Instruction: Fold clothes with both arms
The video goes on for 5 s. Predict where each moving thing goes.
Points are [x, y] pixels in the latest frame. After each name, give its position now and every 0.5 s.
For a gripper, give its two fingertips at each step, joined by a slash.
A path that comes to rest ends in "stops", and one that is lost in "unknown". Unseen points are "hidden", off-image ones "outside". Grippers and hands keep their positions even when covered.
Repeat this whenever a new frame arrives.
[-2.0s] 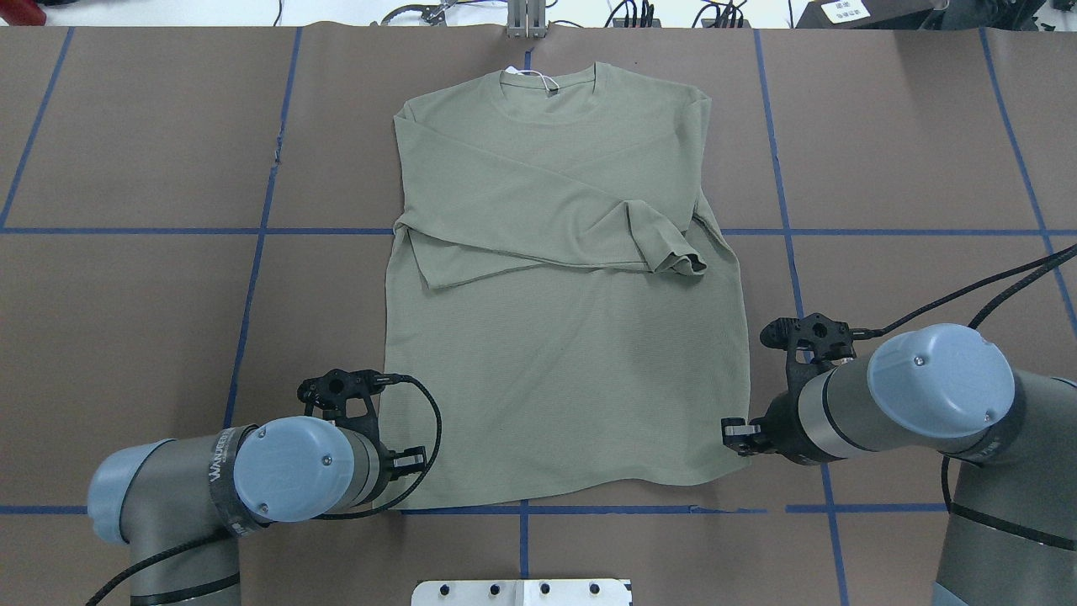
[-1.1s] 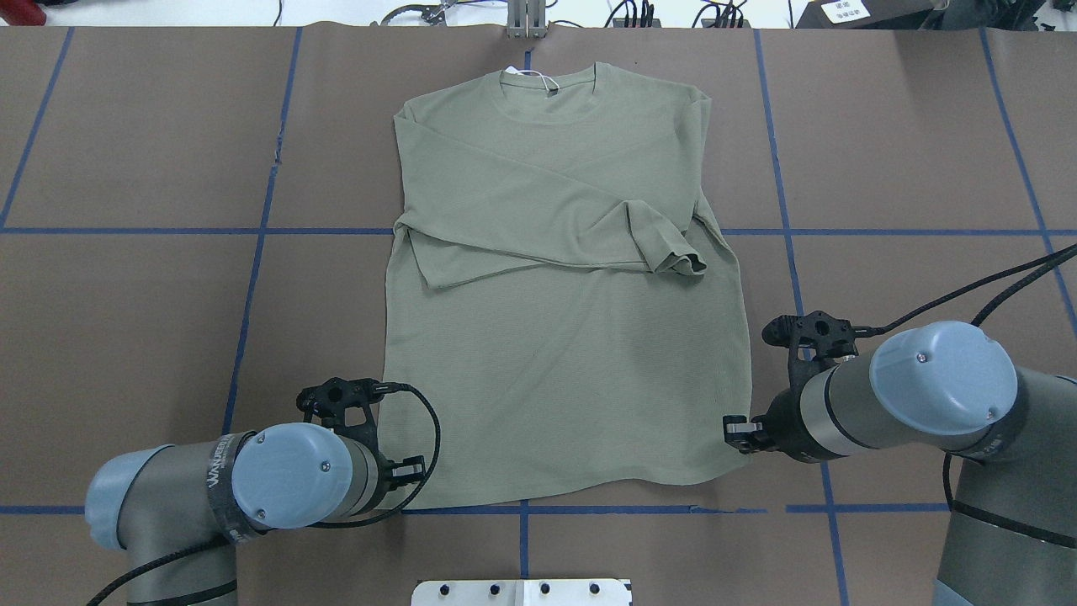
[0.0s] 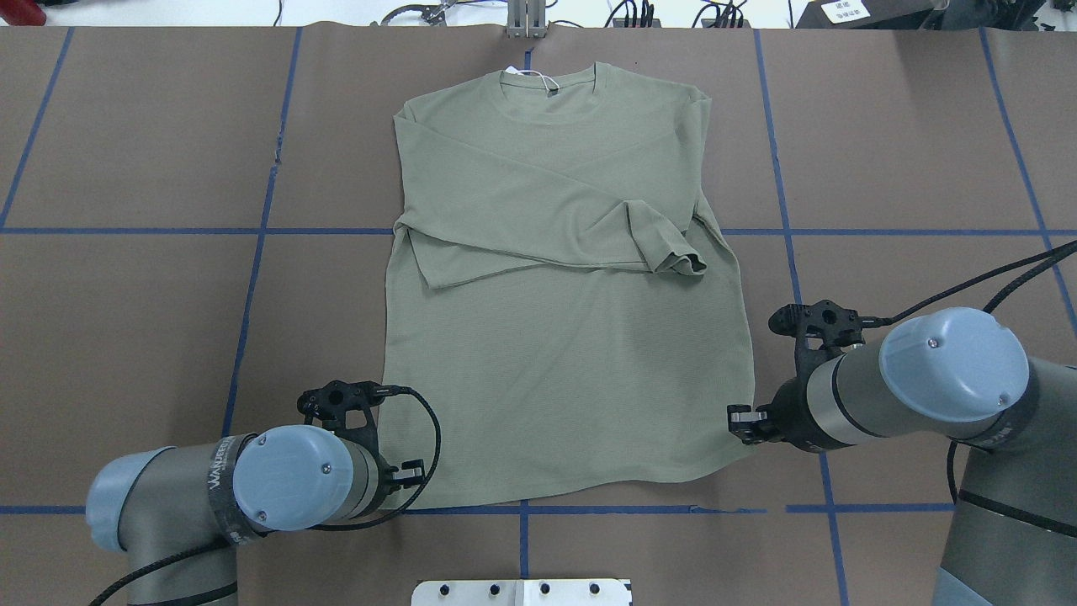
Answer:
olive green long-sleeve shirt: [562, 290] [562, 290] [562, 291] [560, 305] [561, 355] [554, 353] [548, 316] [547, 285] [547, 266] [546, 260] [545, 256]
robot's left gripper: [370, 484]/[397, 479] [376, 485]/[391, 482] [382, 491]/[383, 490] [371, 504]/[372, 504] [336, 558]/[337, 558] [329, 563]/[330, 562] [314, 407]/[315, 407] [322, 288]/[323, 288] [335, 220]/[336, 220] [357, 200]/[358, 200] [358, 175]/[358, 175]
robot's right gripper: [744, 436]/[746, 436] [744, 435]/[746, 435] [746, 435]/[748, 435] [761, 439]/[762, 439] [800, 507]/[802, 507] [800, 488]/[801, 489] [795, 345]/[796, 346] [755, 223]/[757, 224] [732, 162]/[734, 163] [708, 138]/[710, 138] [700, 133]/[701, 134]

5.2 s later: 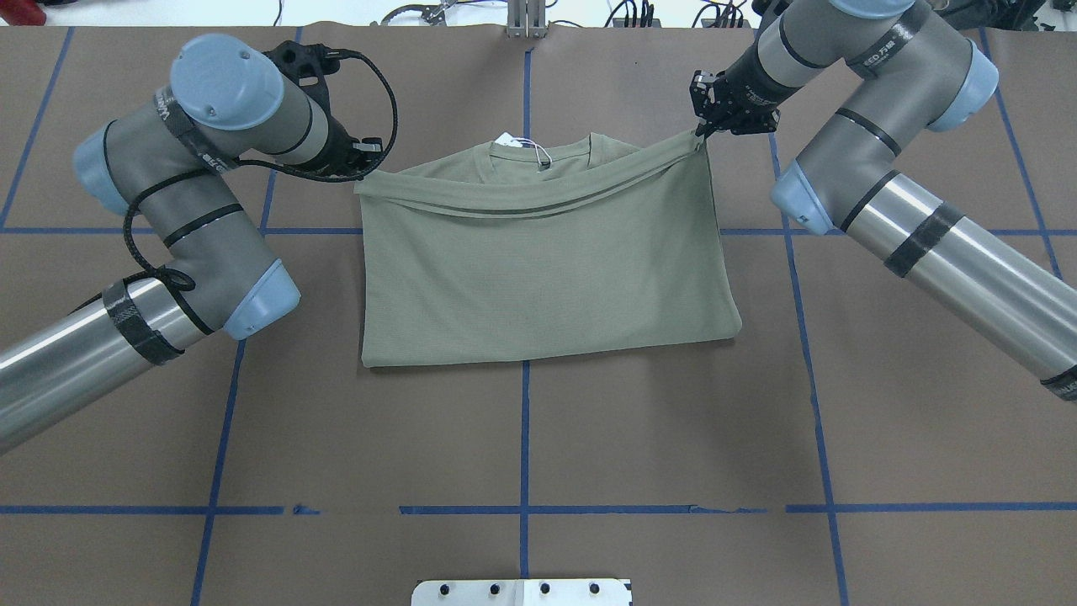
olive green long-sleeve shirt: [545, 254] [545, 253] [545, 253] [545, 253] [545, 253] [545, 253] [545, 253] [545, 253] [545, 253] [562, 263] [626, 314]
robot's left gripper: [358, 173]/[359, 173] [354, 169]/[355, 169] [359, 165]/[359, 165] [358, 163]/[366, 162] [332, 164]/[387, 157] [333, 161]/[392, 152] [332, 165]/[391, 155] [332, 166]/[391, 156] [329, 169]/[388, 160] [331, 170]/[390, 160] [341, 178]/[400, 169]
robot's right gripper: [699, 133]/[700, 134] [704, 132]/[705, 133] [702, 132]/[704, 132] [689, 138]/[700, 143] [679, 135]/[728, 156] [689, 231]/[743, 249] [697, 295]/[751, 309] [702, 307]/[741, 316] [718, 313]/[721, 314] [749, 336]/[750, 336] [811, 432]/[812, 432]

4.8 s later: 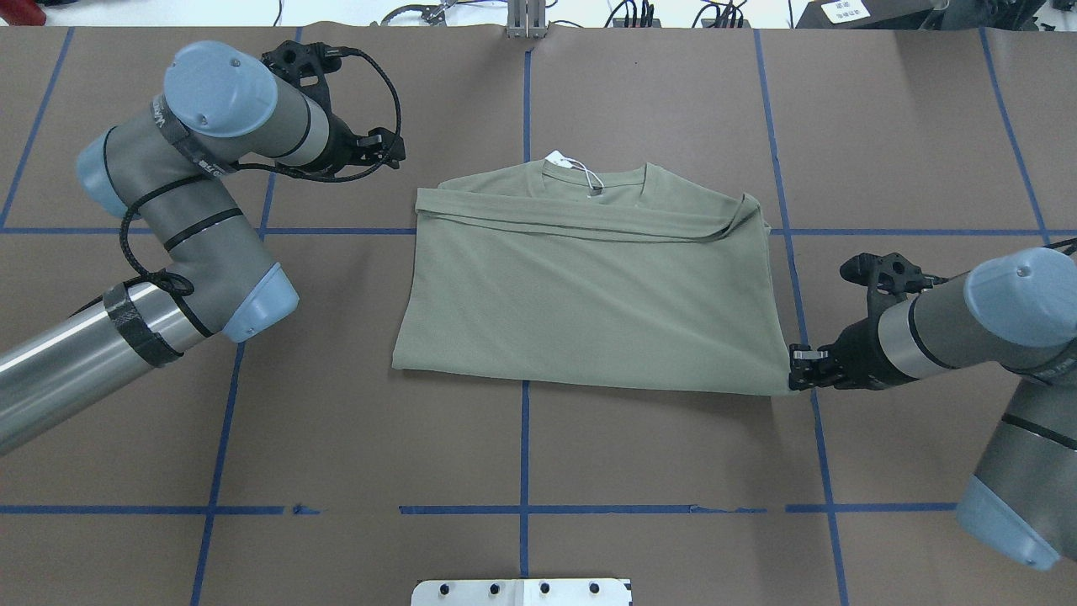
olive green long-sleeve shirt: [597, 284] [657, 353] [685, 417] [685, 417] [685, 417] [685, 417] [685, 417] [685, 417] [685, 417] [671, 410] [644, 395]
robot's left gripper: [336, 172]/[395, 163] [348, 189]/[407, 181] [359, 190]/[418, 182] [404, 250]/[463, 239] [445, 345]/[500, 322] [435, 373]/[489, 348] [442, 397]/[495, 372] [454, 396]/[498, 376] [462, 394]/[498, 377] [480, 384]/[481, 384] [461, 345]/[463, 344]
robot's right gripper: [790, 385]/[791, 385] [822, 526]/[823, 526] outside [759, 540]/[814, 553] [716, 417]/[777, 441] [708, 404]/[768, 428] [708, 400]/[768, 425] [710, 399]/[770, 423] [713, 397]/[772, 422] [715, 397]/[774, 422] [720, 383]/[779, 409]

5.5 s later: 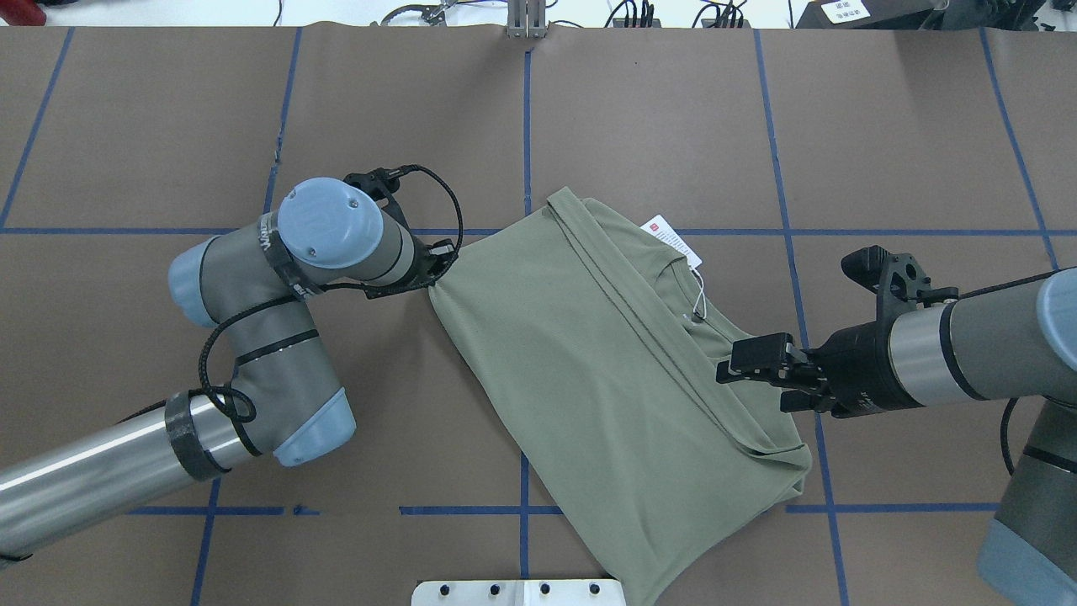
olive green long-sleeve shirt: [619, 382] [556, 325] [543, 293] [537, 281] stops
robot's left gripper: [428, 277]/[429, 277] [414, 183]/[415, 182] [435, 128]/[436, 128] [449, 110]/[453, 109] [413, 87]/[453, 79] [363, 104]/[419, 97] [318, 129]/[378, 123] [311, 141]/[372, 135] [313, 150]/[373, 144] [314, 154]/[374, 148] [318, 159]/[378, 154]
robot's right gripper: [718, 375]/[776, 401] [715, 373]/[773, 399] [714, 373]/[772, 399] [714, 373]/[772, 399] [710, 362]/[769, 388] [675, 337]/[735, 354] [600, 338]/[666, 335] [576, 364]/[635, 343] [580, 391]/[637, 366] [591, 393]/[647, 367] [598, 393]/[654, 366]

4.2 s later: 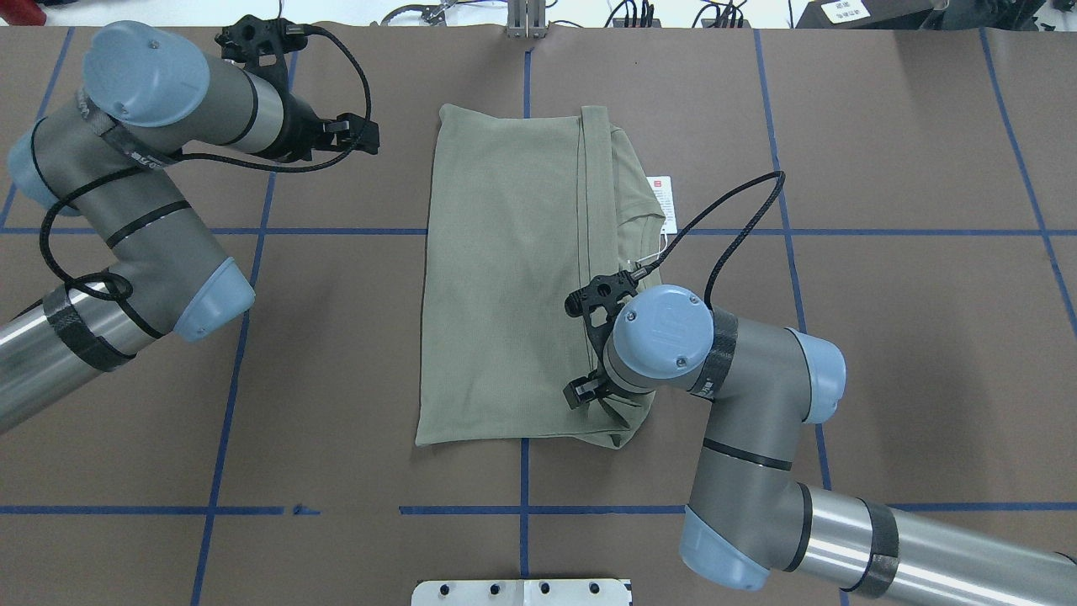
robot's right gripper: [586, 394]/[642, 368] [593, 393]/[649, 366] [608, 388]/[664, 363] [671, 388]/[727, 362] [634, 373]/[691, 346] [581, 366]/[632, 341] [585, 376]/[614, 361] [590, 375]/[610, 365] [590, 374]/[608, 365] [591, 373]/[608, 364] [603, 369]/[603, 369]

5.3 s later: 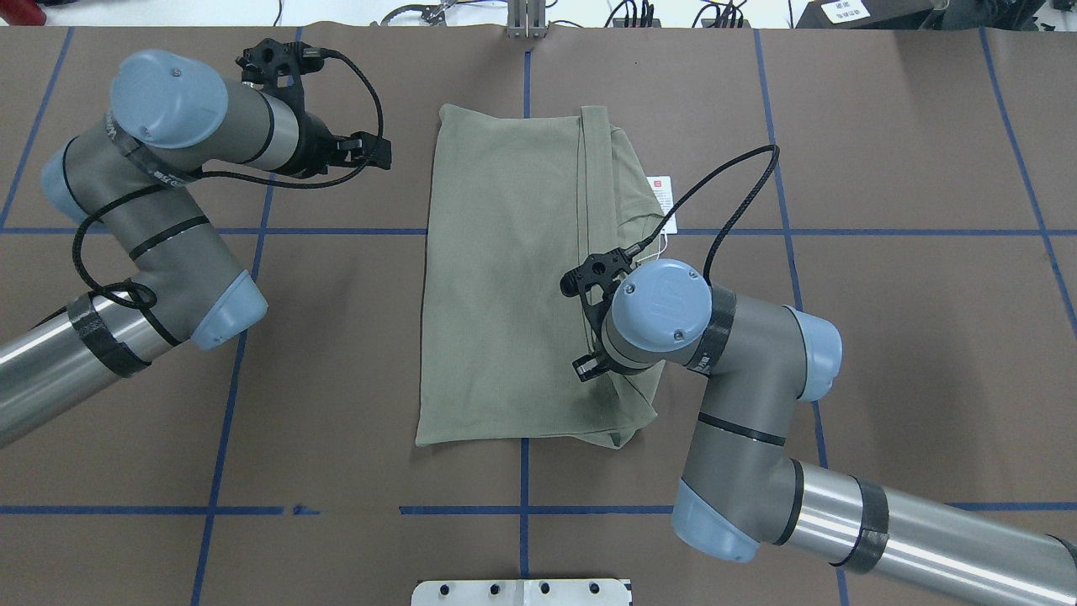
robot's left gripper: [329, 166]/[386, 162] [339, 174]/[396, 170] [345, 180]/[402, 176] [344, 180]/[402, 177] [347, 176]/[404, 173] [351, 171]/[408, 169] [353, 168]/[411, 165] stops
robot's right gripper: [611, 362]/[611, 362] [657, 367]/[657, 366] [675, 380]/[691, 372] [634, 335]/[688, 310] [605, 264]/[662, 242] [592, 232]/[645, 210] [608, 229]/[660, 208] [613, 237]/[664, 214] [609, 249]/[660, 227] [613, 254]/[664, 231] [623, 251]/[675, 228]

